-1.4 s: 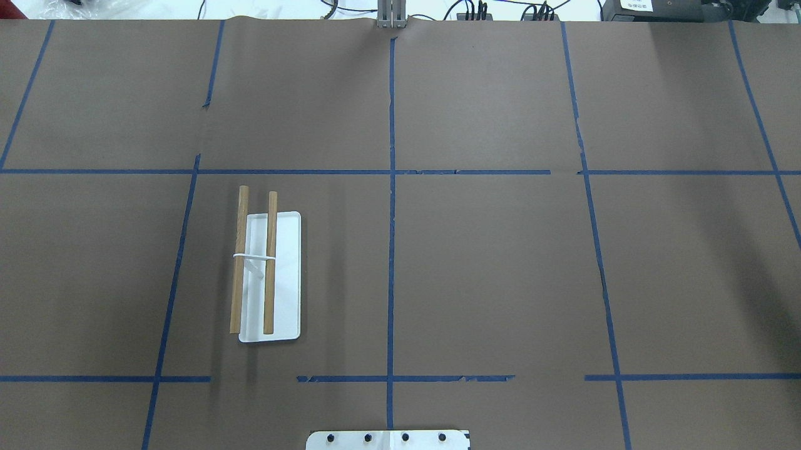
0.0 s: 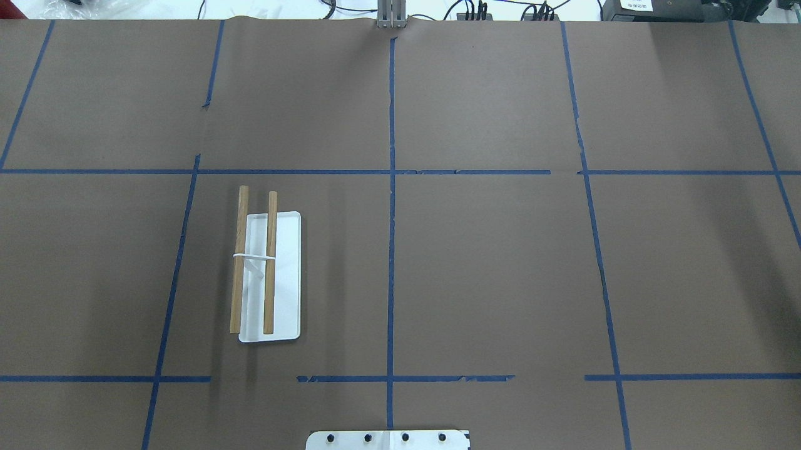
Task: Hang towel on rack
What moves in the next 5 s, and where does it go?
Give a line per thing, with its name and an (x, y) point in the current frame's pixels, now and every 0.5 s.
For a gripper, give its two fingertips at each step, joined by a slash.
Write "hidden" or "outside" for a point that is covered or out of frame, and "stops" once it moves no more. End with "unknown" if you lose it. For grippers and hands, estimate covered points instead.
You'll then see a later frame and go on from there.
purple towel: hidden hidden hidden hidden hidden hidden hidden hidden (776, 207) (611, 215) (520, 219)
robot's right gripper: outside outside outside outside outside outside outside outside outside (638, 155)/(638, 155) (533, 164)/(533, 164)

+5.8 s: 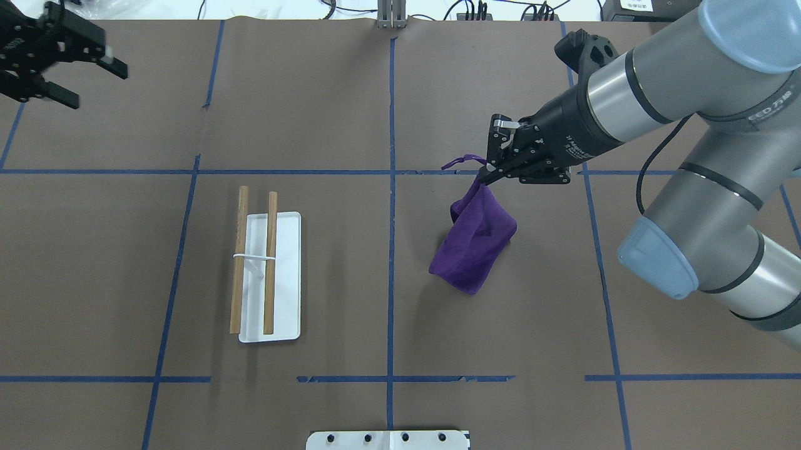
purple towel: (473, 239) (449, 248) (429, 257) (423, 263) (421, 265) (419, 266) (417, 266) (394, 265) (368, 264) (316, 261) (249, 241)
robot's left gripper: (77, 102)/(123, 76) (220, 151)/(264, 110) (326, 179)/(367, 133) (365, 188)/(403, 138) (380, 210)/(416, 166) (395, 212)/(427, 175) (414, 199)/(420, 193) (397, 203)/(397, 203) (321, 205)/(322, 205) (222, 221)/(223, 220) (125, 214)/(126, 214)
robot's right gripper: (482, 177)/(483, 178) (452, 189)/(452, 189) (430, 202)/(430, 203) (423, 210)/(423, 210) (420, 210)/(421, 211) (418, 213)/(418, 213) (418, 213)/(419, 213) (427, 214)/(432, 216) (437, 208)/(479, 229) (453, 198)/(502, 225) (489, 186)/(536, 211)

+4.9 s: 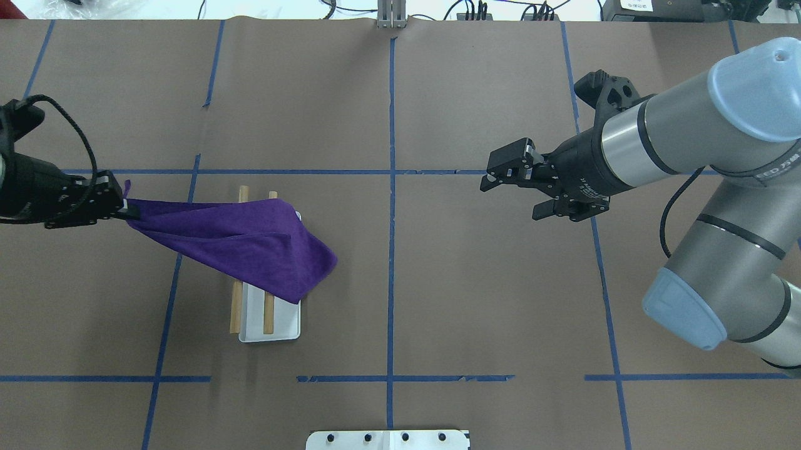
robot's left gripper: (137, 215)/(138, 215) (99, 217)/(101, 217) (59, 227)/(97, 216) outside/(5, 202) outside outside outside outside outside outside outside
robot's right gripper: (485, 186)/(532, 213) (500, 182)/(547, 208) (552, 170)/(598, 193) (675, 183)/(725, 191) outside outside outside outside outside outside outside

